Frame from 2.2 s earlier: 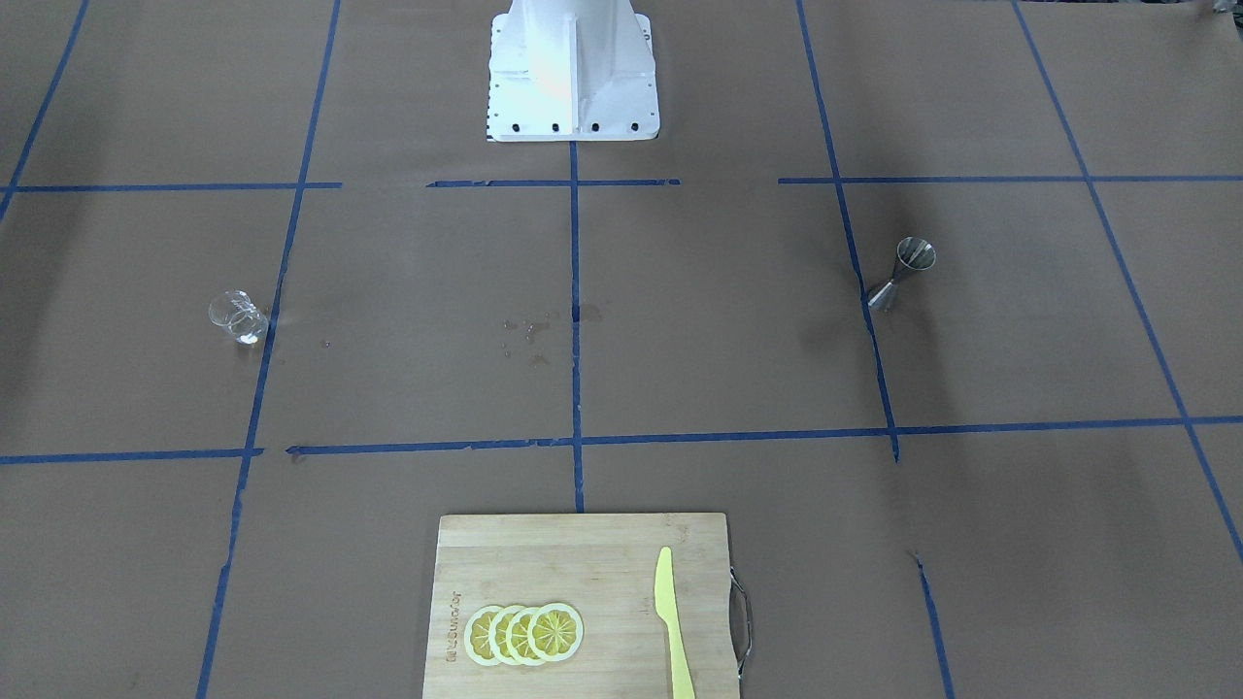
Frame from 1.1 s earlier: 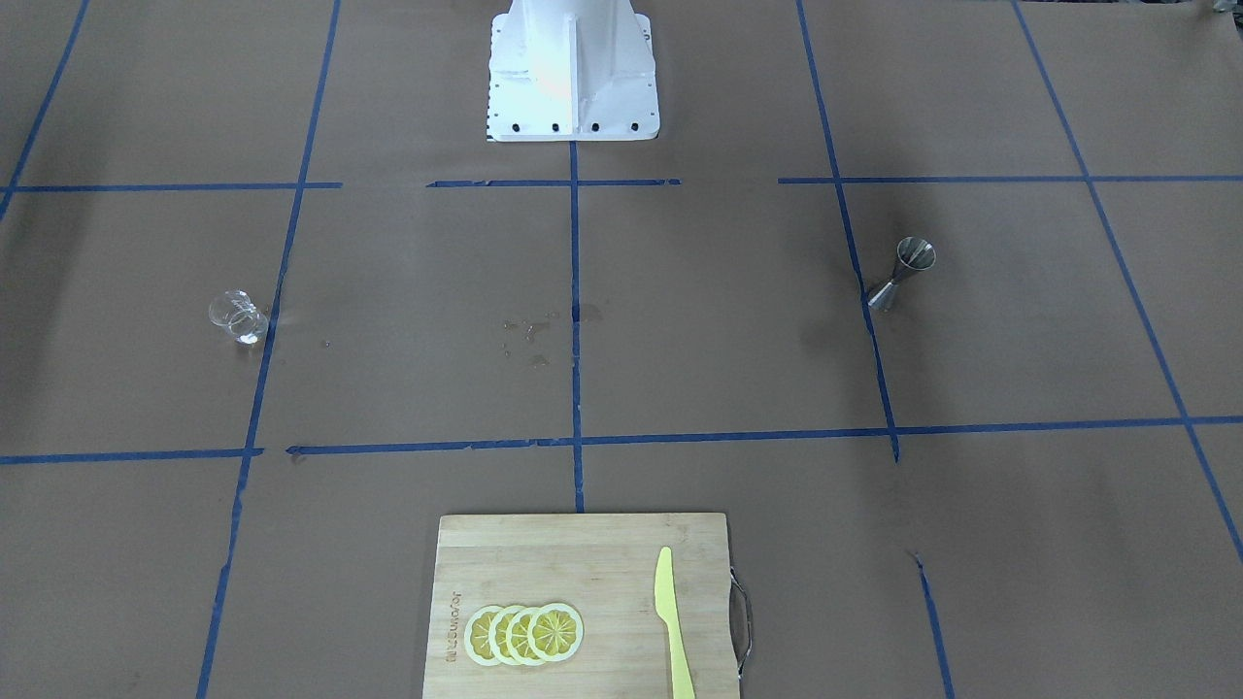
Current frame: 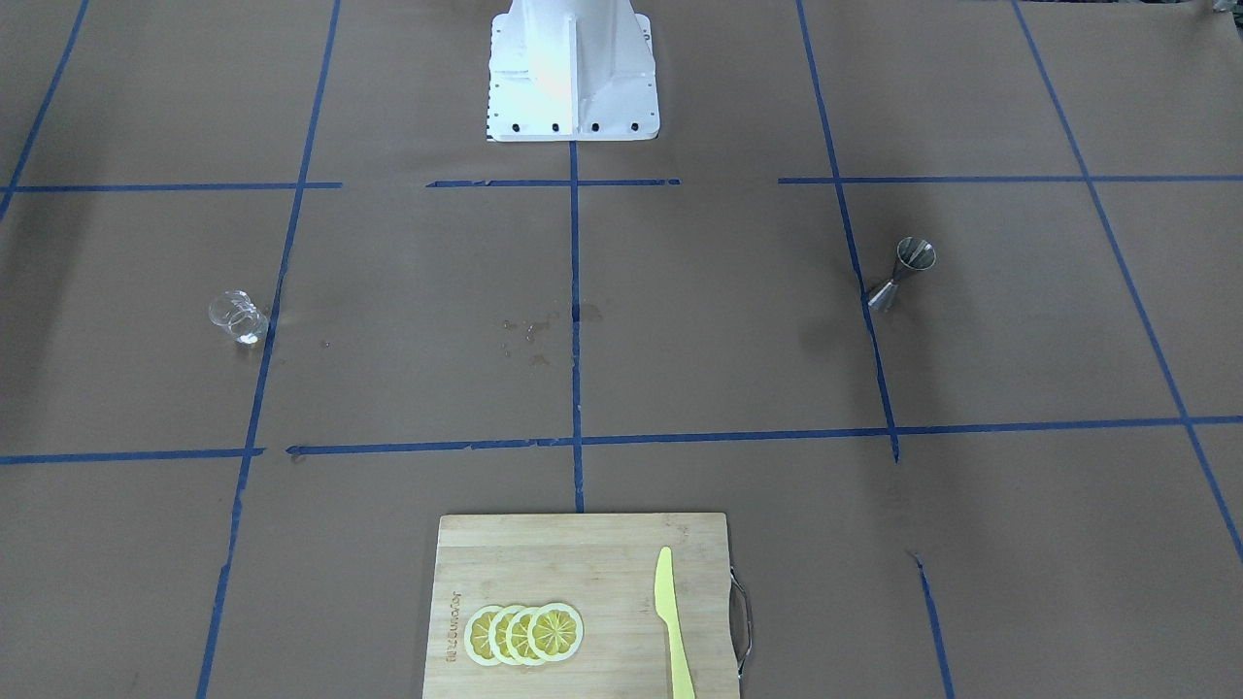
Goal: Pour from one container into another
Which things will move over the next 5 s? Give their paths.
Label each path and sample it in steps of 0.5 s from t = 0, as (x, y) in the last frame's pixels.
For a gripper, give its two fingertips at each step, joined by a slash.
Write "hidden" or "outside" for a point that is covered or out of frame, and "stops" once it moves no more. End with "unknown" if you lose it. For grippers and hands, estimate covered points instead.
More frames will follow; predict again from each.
robot's left gripper: outside outside/(1234, 277) (1161, 286)/(1073, 245) (1056, 276)/(970, 254) (1014, 260)/(937, 256) (990, 257)/(921, 258) (975, 260)/(907, 262) (954, 272)/(887, 274) (941, 278)/(877, 280) (927, 281)/(867, 282) (919, 287)/(871, 289)

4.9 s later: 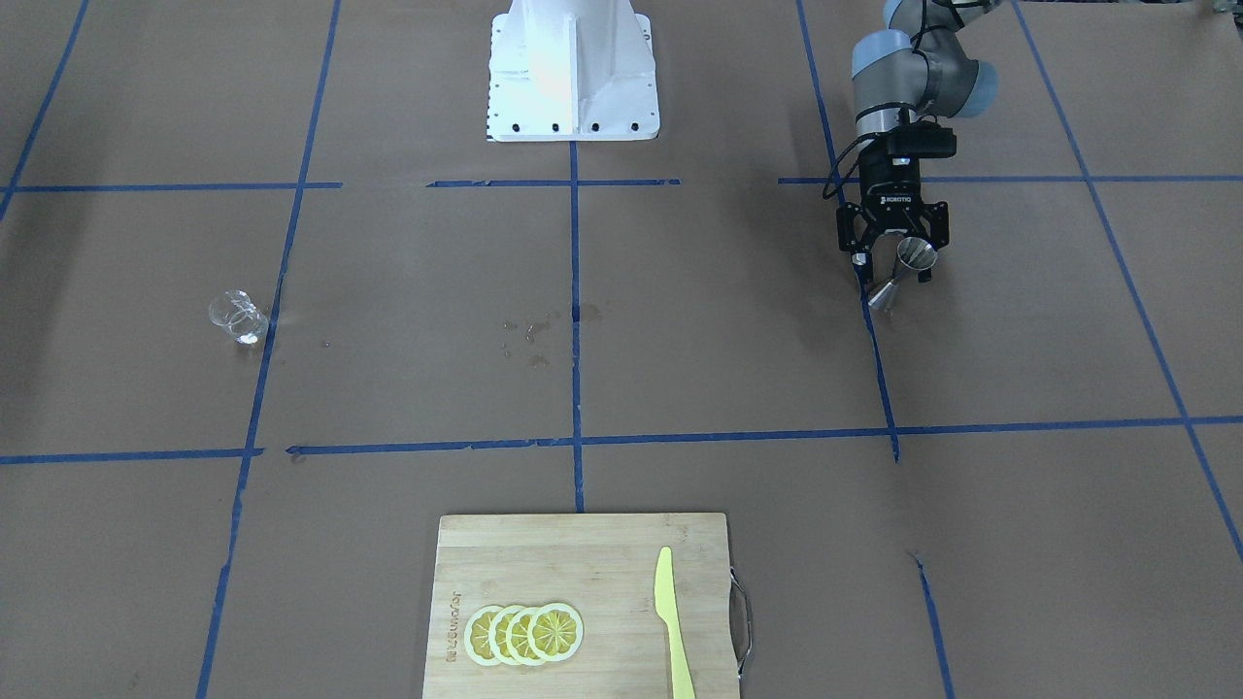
steel jigger: (901, 274) (904, 273) (906, 272) (891, 260) (858, 236) (826, 212) (726, 224) (651, 242) (579, 260) (539, 275) (553, 282)
robot's left gripper: (920, 286)/(870, 288) (922, 290)/(874, 291) (917, 294)/(883, 295) (910, 294)/(895, 293) (904, 278)/(889, 276) (823, 242)/(808, 236) (711, 253)/(698, 241) (632, 280)/(623, 264) (532, 302)/(528, 285) (535, 308)/(532, 290) (549, 314)/(546, 297)
robot's right gripper: outside outside outside outside outside outside outside outside outside outside (56, 235)/outside

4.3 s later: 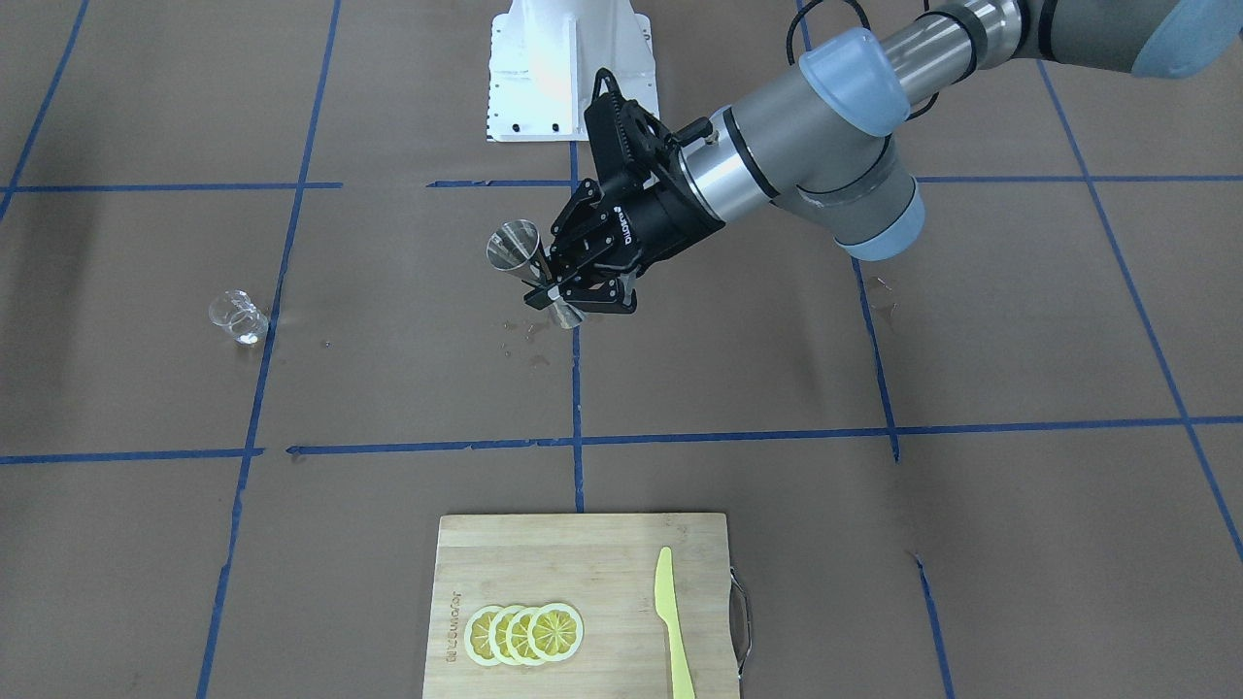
steel jigger: (534, 272) (547, 279) (561, 287) (574, 295) (579, 297) (584, 299) (589, 301) stops
robot's left gripper: (528, 303)/(526, 285) (543, 312)/(541, 295) (555, 318)/(553, 300) (567, 326)/(564, 309) (575, 330)/(572, 313) (579, 331)/(575, 314) stops
robot's right gripper: outside outside (151, 212)/(69, 214) (244, 227)/(167, 221) (278, 248)/(202, 240) (268, 280)/(196, 278) (267, 284)/(196, 282) (285, 302)/(215, 299) (279, 308)/(210, 304) (261, 321)/(190, 315) (263, 330)/(191, 323)

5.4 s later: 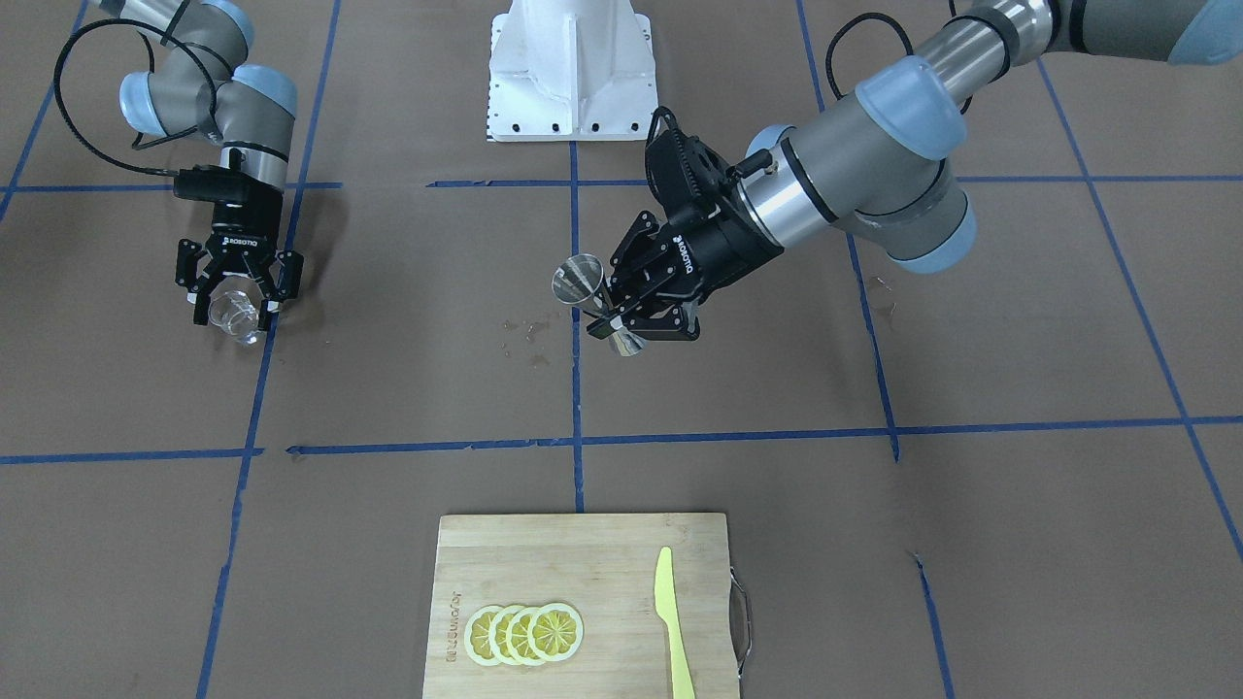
steel jigger: (596, 303) (599, 303) (602, 303) (604, 303) (606, 302) (607, 302) (610, 302) (623, 307) (618, 303) (613, 299) (604, 294)
small clear glass cup: (239, 317) (240, 316) (240, 315) (244, 315) (260, 317) (276, 319) (298, 313) (348, 268) (387, 263) (423, 259) (440, 263)
robot's left gripper: (591, 333)/(587, 317) (594, 334)/(590, 317) (598, 334)/(594, 317) (598, 333)/(594, 316) (597, 332)/(594, 315) (598, 332)/(594, 315) (612, 333)/(608, 317) (616, 337)/(611, 321) (609, 333)/(605, 317) (603, 328)/(598, 312) (590, 320)/(585, 304)
robot's right gripper: (267, 334)/(200, 327) (265, 344)/(219, 339) (260, 344)/(222, 341) (264, 336)/(225, 336) (247, 324)/(204, 328) (301, 332)/(253, 338) (329, 339)/(276, 346) (378, 301)/(318, 304) (414, 291)/(353, 288) (443, 300)/(384, 293) (467, 316)/(413, 309)

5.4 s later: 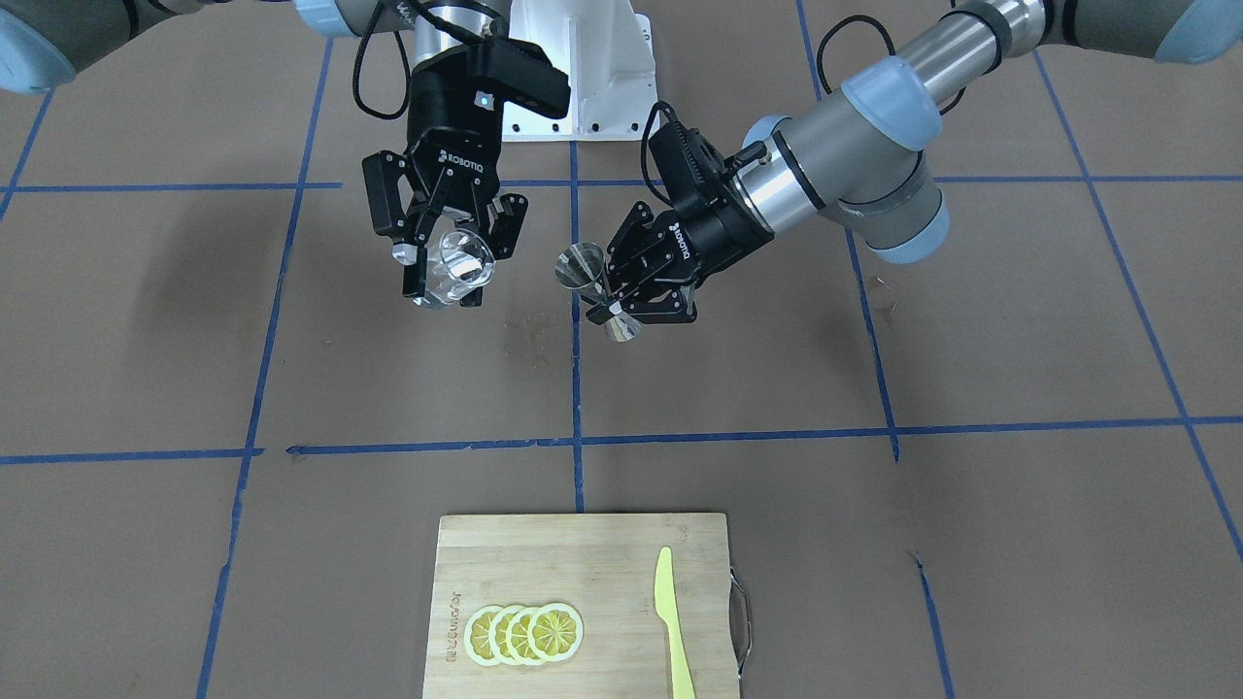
small clear glass cup: (454, 266) (484, 233) (494, 228) (501, 228) (507, 228) (513, 231) (518, 233) stops
robot's right gripper: (467, 306)/(414, 297) (495, 271)/(449, 259) (504, 266)/(463, 253) (505, 270)/(466, 257) (517, 267)/(478, 253) (518, 271)/(480, 256) (531, 275)/(495, 259) (530, 275)/(497, 258) (534, 271)/(503, 253) stops

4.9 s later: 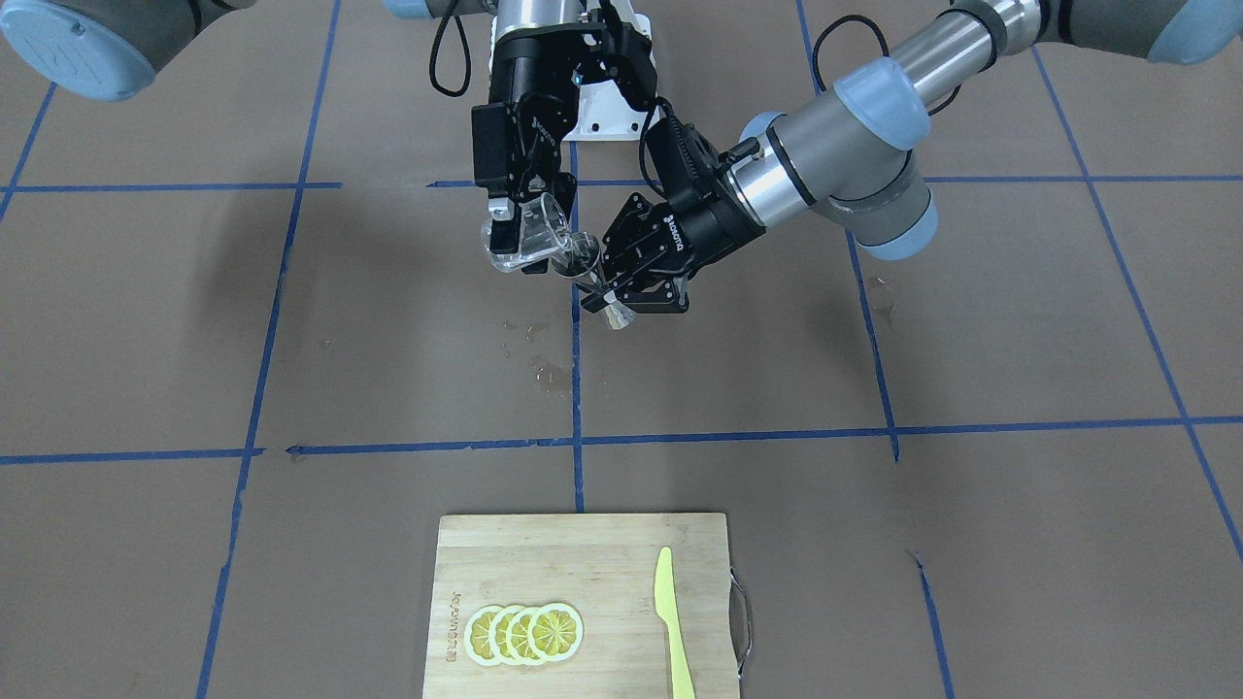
small clear glass cup: (526, 231) (525, 230) (524, 228) (524, 225) (528, 216) (536, 198) (515, 170) (475, 166) (395, 209) (272, 277) (253, 305)
robot's right gripper: (534, 270)/(506, 251) (532, 269)/(505, 250) (533, 266)/(506, 246) (532, 263)/(507, 242) (535, 259)/(510, 237) (549, 236)/(513, 215) (550, 198)/(497, 190) (497, 199)/(437, 201) (434, 236)/(379, 245) (293, 305)/(245, 309) (275, 336)/(233, 339)

